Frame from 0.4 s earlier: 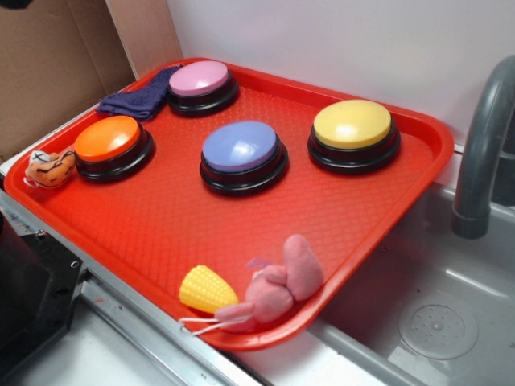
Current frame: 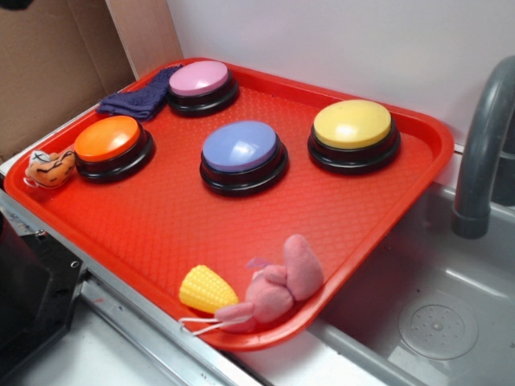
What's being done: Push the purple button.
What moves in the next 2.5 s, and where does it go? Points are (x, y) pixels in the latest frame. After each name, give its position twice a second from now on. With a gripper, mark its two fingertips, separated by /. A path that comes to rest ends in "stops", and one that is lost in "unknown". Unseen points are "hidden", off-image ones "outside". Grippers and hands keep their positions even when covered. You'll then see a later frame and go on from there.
robot's right gripper: outside/(25, 14) (161, 57)/(200, 90) (234, 110)/(273, 138) (229, 125)/(269, 146) (203, 81)/(242, 107) (170, 52)/(208, 74)

